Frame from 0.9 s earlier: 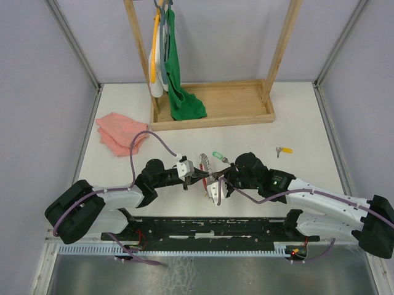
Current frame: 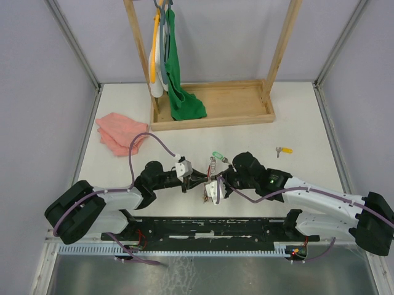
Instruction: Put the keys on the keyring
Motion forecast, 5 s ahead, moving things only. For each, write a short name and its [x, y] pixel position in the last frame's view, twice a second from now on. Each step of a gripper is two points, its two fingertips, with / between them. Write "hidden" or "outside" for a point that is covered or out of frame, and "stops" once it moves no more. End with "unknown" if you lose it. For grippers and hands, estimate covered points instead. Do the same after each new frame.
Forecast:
red-handled keyring with keys: [209, 176] [207, 178] [205, 178] [204, 179] [203, 176] [201, 173] [204, 174] [203, 177] [198, 173] [196, 171] [196, 171]
robot's left gripper: [207, 176]/[208, 179] [208, 179]/[209, 183] [210, 181]/[210, 181] [209, 176]/[209, 176] [207, 175]/[207, 175] [207, 172]/[207, 172] [205, 173]/[205, 173] [204, 175]/[204, 175] [198, 165]/[200, 167] [166, 148]/[183, 153] [139, 146]/[159, 148]
robot's right gripper: [211, 178]/[211, 178] [211, 182]/[211, 182] [211, 181]/[211, 181] [213, 175]/[213, 175] [213, 175]/[213, 175] [209, 177]/[209, 177] [211, 181]/[211, 175] [213, 179]/[225, 162] [230, 164]/[250, 156] [256, 155]/[281, 152] [283, 155]/[310, 155]

